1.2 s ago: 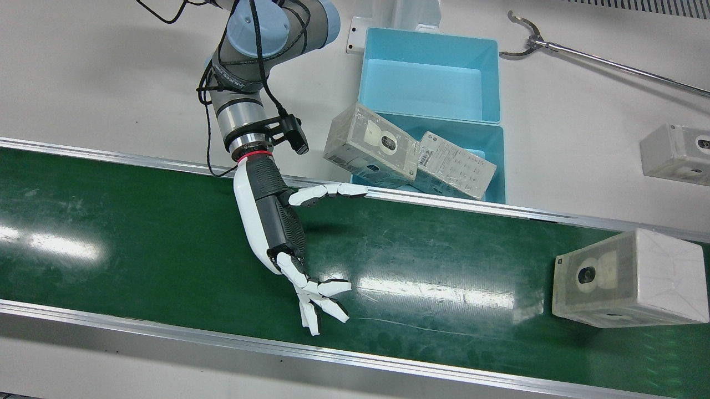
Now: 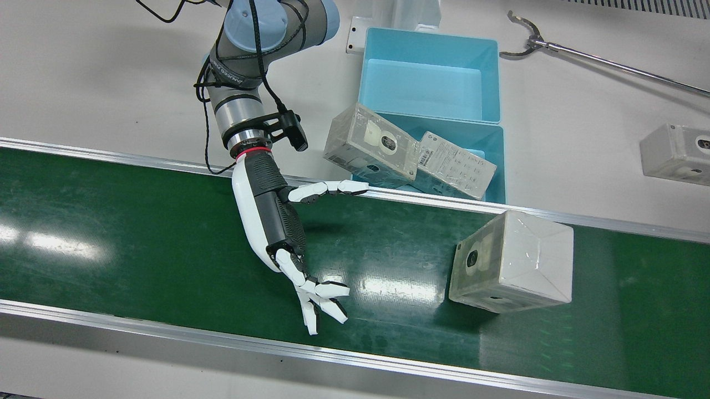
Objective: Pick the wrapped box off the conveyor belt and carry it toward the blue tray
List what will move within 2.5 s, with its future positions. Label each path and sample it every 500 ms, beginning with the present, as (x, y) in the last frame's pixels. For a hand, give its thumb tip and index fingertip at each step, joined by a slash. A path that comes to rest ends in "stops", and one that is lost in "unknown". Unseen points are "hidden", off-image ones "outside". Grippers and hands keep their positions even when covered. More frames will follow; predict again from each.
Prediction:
plastic-wrapped white box: (513, 263) (461, 254) (411, 246) (367, 236) (365, 193) (404, 128)
white and black robot hand: (368, 186)/(349, 290) (373, 183)/(353, 292) (375, 183)/(356, 293) (370, 189)/(357, 284) (357, 154)/(345, 210) (387, 98)/(386, 134)

